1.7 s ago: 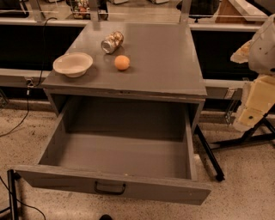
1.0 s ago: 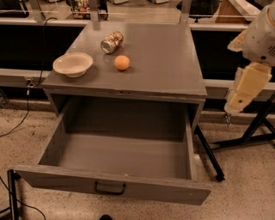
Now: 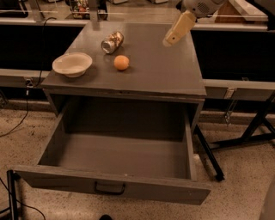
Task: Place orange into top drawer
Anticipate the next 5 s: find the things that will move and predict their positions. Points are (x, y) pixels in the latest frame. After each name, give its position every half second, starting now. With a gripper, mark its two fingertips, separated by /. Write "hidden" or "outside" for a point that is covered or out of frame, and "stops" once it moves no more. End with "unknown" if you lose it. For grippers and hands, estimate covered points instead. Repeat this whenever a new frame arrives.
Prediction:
orange: (122, 63) (122, 63) (122, 63) (122, 63) (122, 63) (122, 63) (122, 63) (122, 63) (121, 62) (121, 57) (125, 45)
robot gripper: (166, 44)/(180, 0) (153, 44)/(169, 0) (141, 49)/(158, 7) (130, 55)/(147, 18) (119, 61)/(136, 28) (115, 68)/(131, 35) (110, 74)/(126, 43) (109, 75)/(124, 48) (110, 69)/(120, 52) (112, 61)/(118, 49) (115, 49)/(121, 35)

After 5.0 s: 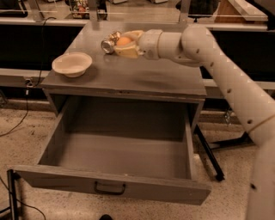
orange: (125, 45) (124, 58) (121, 66) (117, 76) (112, 91) (108, 107) (111, 115) (119, 119) (123, 123) (124, 127) (125, 131)
robot gripper: (115, 49)/(121, 35) (113, 62)/(118, 48) (110, 71)/(115, 57) (106, 79)/(111, 66) (102, 95)/(107, 82) (97, 110)/(102, 97) (100, 118)/(105, 105) (108, 124)/(113, 110) (113, 128)/(117, 114) (115, 132)/(118, 118) (117, 136)/(119, 122)

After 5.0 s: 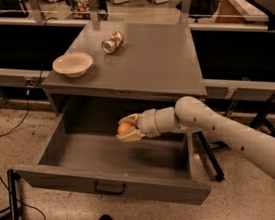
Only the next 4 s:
orange: (125, 131) (125, 134) (125, 138) (127, 145) (127, 147) stops
robot gripper: (117, 136)/(119, 122) (117, 140)/(119, 127) (117, 144)/(119, 131) (119, 151)/(120, 138) (119, 154)/(121, 140) (119, 159)/(122, 137) (119, 163)/(122, 133) (121, 167)/(124, 129) (125, 168)/(128, 125)

